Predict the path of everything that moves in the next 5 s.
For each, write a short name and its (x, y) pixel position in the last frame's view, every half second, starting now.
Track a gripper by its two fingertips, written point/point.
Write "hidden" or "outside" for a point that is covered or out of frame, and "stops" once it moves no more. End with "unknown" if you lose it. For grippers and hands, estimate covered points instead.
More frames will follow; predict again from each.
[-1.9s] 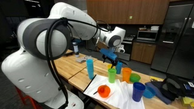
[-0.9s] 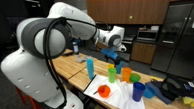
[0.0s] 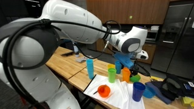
gripper: (131, 77)/(122, 70) (137, 82)/(126, 75) (141, 86)/(128, 80) (141, 82)/(130, 76) (134, 71)/(125, 65) (128, 63)/(122, 58) (126, 63)/(119, 58) (126, 65)/(118, 61) (126, 66)/(119, 62) (124, 66)/(118, 62) (123, 67)/(119, 62)

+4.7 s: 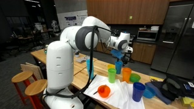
gripper: (124, 66)/(118, 62) (123, 68)/(119, 63) (123, 68)/(119, 63) (123, 67)/(119, 62) (121, 66)/(118, 60) (120, 65)/(117, 60) (121, 67)/(118, 62) (121, 67)/(118, 63) (122, 69)/(118, 64) (122, 69)/(119, 65) (120, 68)/(119, 67)

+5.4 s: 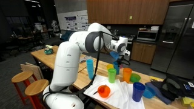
blue plastic cup: (117, 68) (117, 64) (114, 60) (111, 56) (109, 55) (111, 59) (113, 61) (114, 63) (114, 64) (112, 63) (112, 64)
gripper: (119, 67)/(118, 66) (119, 63)/(119, 63) (122, 57)/(122, 56) (114, 54)/(114, 54) (114, 54)/(113, 54) (116, 57)/(115, 56) (117, 59)/(117, 59) (119, 61)/(118, 61) (118, 62)/(118, 61) (116, 61)/(116, 61) (116, 62)/(116, 62)

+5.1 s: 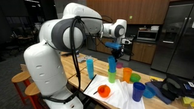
blue plastic cup: (112, 64) (112, 65) (112, 65) (112, 65) (112, 69) (112, 72) stops
gripper: (116, 62)/(116, 62) (116, 63)/(116, 63) (116, 63)/(116, 63) (116, 63)/(116, 63) (116, 63)/(116, 63) (117, 63)/(115, 62) (117, 63)/(115, 62) (118, 63)/(115, 62) (120, 66)/(115, 62) (121, 68)/(115, 64) (126, 68)/(119, 64)

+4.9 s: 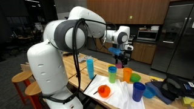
gripper: (123, 68)/(117, 64) (135, 66)/(126, 62) (136, 64)/(127, 61) (138, 66)/(130, 63) (140, 68)/(131, 65) (138, 71)/(130, 67) (135, 71)/(128, 68) (134, 72)/(127, 68) (134, 71)/(126, 68) (135, 71)/(127, 69) (140, 73)/(132, 70)

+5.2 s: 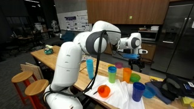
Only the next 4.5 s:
orange plastic cup: (127, 75) (127, 75) (127, 75) (127, 75) (127, 75) (127, 75) (128, 72) (130, 65) (131, 59) (131, 56)
gripper: (141, 72)/(132, 70) (138, 73)/(130, 70) (136, 75)/(129, 71) (135, 75)/(129, 71) (133, 75)/(127, 72) (131, 75)/(129, 74) (132, 70)/(132, 70) (134, 63)/(133, 63) (135, 56)/(134, 56) (135, 53)/(134, 53)

